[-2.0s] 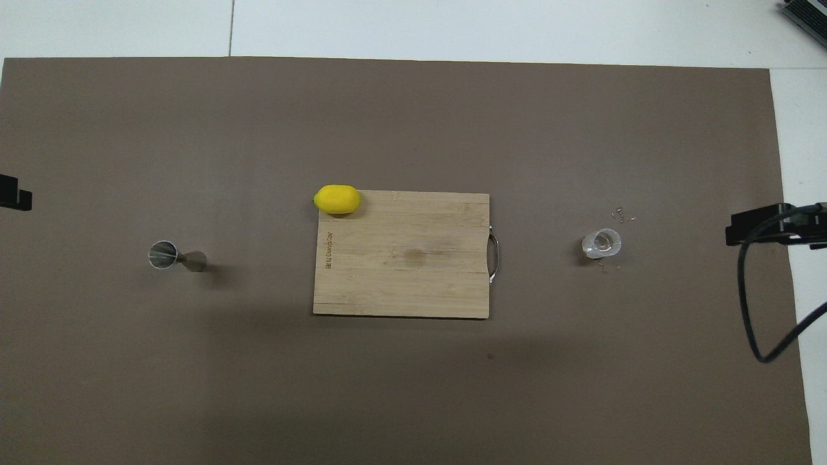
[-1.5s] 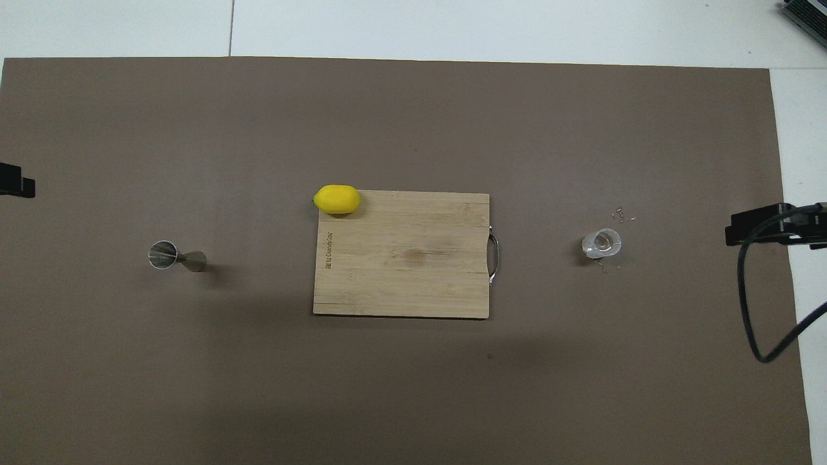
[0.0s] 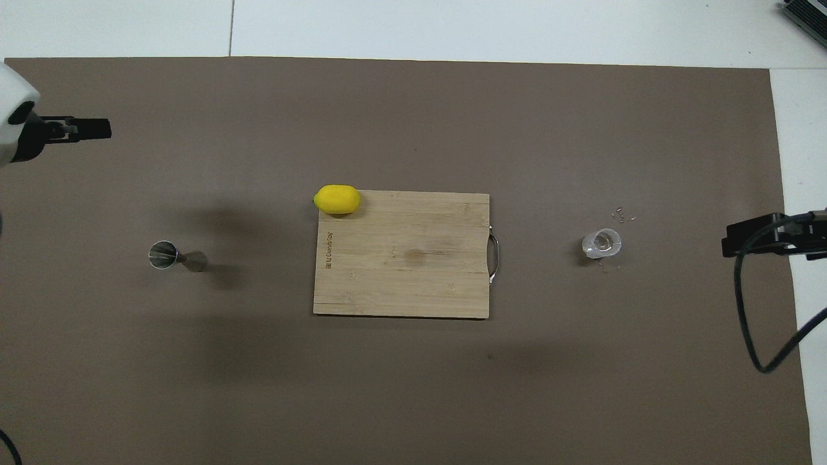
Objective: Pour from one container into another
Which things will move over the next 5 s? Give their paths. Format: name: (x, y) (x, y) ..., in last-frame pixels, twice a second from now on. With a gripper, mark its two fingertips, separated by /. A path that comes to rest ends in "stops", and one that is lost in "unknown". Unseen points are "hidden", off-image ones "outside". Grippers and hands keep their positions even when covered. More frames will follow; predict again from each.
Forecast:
robot's left gripper: (95, 122)/(33, 124) (140, 130)/(81, 128) (190, 154)/(131, 144) (168, 149)/(123, 138) (137, 173)/(111, 147) (112, 219)/(104, 176) (124, 258)/(127, 208) (134, 273)/(137, 222) (154, 280)/(155, 231) (159, 285)/(159, 236) (166, 276)/(166, 244)
robot's right gripper: (808, 251)/(729, 248) (803, 251)/(725, 249) (790, 235)/(714, 232) (777, 218)/(704, 214) (771, 214)/(697, 211) (763, 213)/(690, 210) (762, 213)/(688, 210) (763, 213)/(688, 210) (756, 220)/(684, 214) (734, 222)/(669, 199) (716, 237)/(659, 209)

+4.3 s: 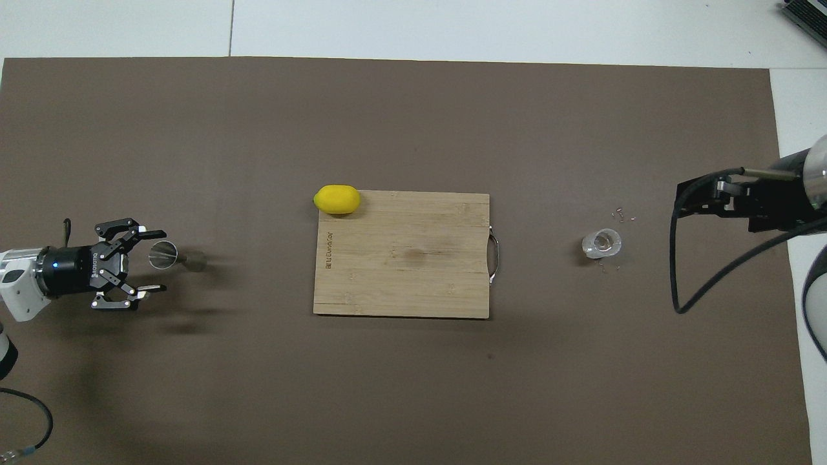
metal jigger: (176, 257) (176, 257) (177, 258) (176, 256) (231, 251) (287, 246) (368, 242) (413, 246) stops
robot's left gripper: (156, 283)/(157, 233) (161, 285)/(161, 238) (166, 270)/(165, 244) (163, 266)/(162, 239) (208, 257)/(211, 230) (277, 254)/(281, 227) (365, 247)/(364, 220) (430, 257)/(425, 230) (422, 261)/(416, 236) (420, 259)/(412, 231) (413, 263)/(400, 223)
robot's right gripper: (749, 222)/(678, 208) (722, 229)/(662, 206) (697, 235)/(654, 204) (677, 249)/(642, 197) (664, 262)/(645, 209) (646, 264)/(635, 216) (637, 270)/(626, 225) (626, 273)/(616, 229) (614, 270)/(605, 226) (604, 272)/(597, 228) (596, 269)/(591, 234)

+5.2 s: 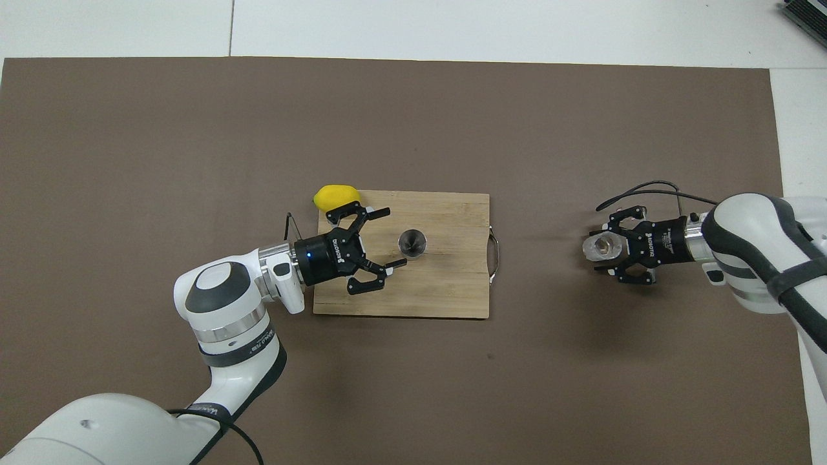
small clear glass: (601, 247) (601, 246) (563, 242) (510, 240) (479, 239) (460, 241) (441, 243) (434, 241) (432, 238) (429, 238) hidden
robot's left gripper: (402, 258)/(386, 211) (333, 245)/(322, 195) (223, 244)/(221, 190) (123, 237)/(130, 178) (49, 230)/(60, 165) (13, 232)/(10, 161) (23, 233)/outside (30, 223)/outside (21, 220)/outside (32, 214)/outside (27, 211)/outside
robot's right gripper: (596, 267)/(591, 235) (596, 259)/(592, 235) (553, 256)/(549, 231) (501, 258)/(498, 232) (478, 255)/(475, 228) (464, 253)/(461, 226) (449, 256)/(447, 229) (449, 253)/(447, 226) (444, 246)/(443, 218) stops

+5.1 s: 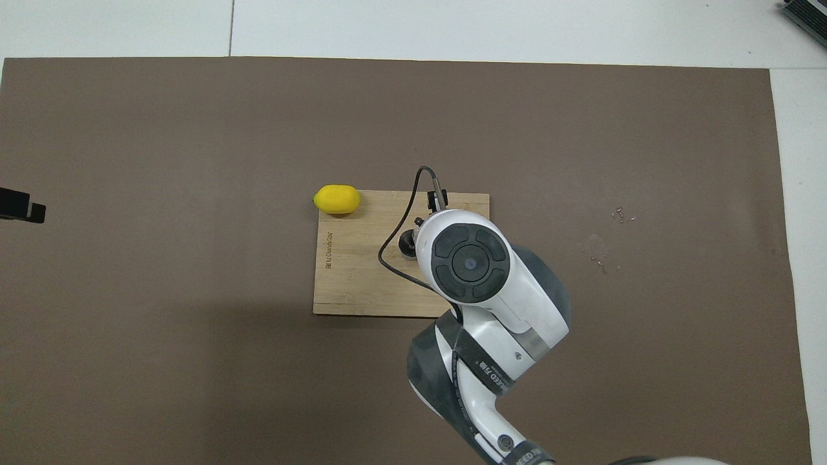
small clear glass: hidden hidden hidden hidden hidden (432, 236) (460, 226) (534, 224) (584, 239) (607, 247) (611, 247)
robot's left gripper: (27, 210)/outside (34, 208)/outside (25, 209)/outside (26, 210)/outside (6, 214)/outside stops
robot's right gripper: (442, 246)/(437, 218) (442, 245)/(436, 218) (442, 245)/(436, 218) (443, 245)/(438, 218) (442, 247)/(438, 219) (442, 248)/(440, 220) (460, 242)/(459, 215) (526, 237)/(525, 213) (587, 254)/(583, 230) (598, 261)/(593, 238) (621, 260)/(615, 222)

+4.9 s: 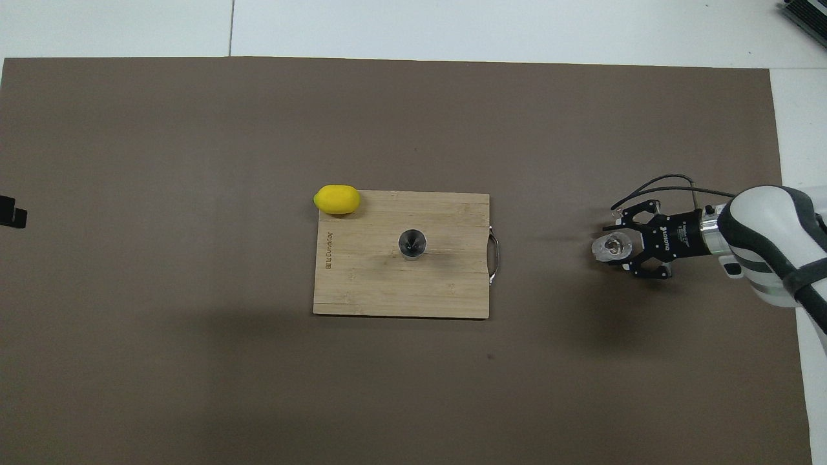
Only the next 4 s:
robot's left gripper: (7, 215)/outside (7, 215)/outside (7, 215)/outside (7, 215)/outside (7, 215)/outside (8, 215)/outside (28, 214)/outside (44, 213)/outside (55, 214)/outside
robot's right gripper: (610, 261)/(605, 231) (660, 257)/(654, 209) (673, 264)/(640, 225) (654, 245)/(600, 229) (696, 216)/(632, 208) (731, 222)/(659, 215) (743, 225)/(669, 219) stops

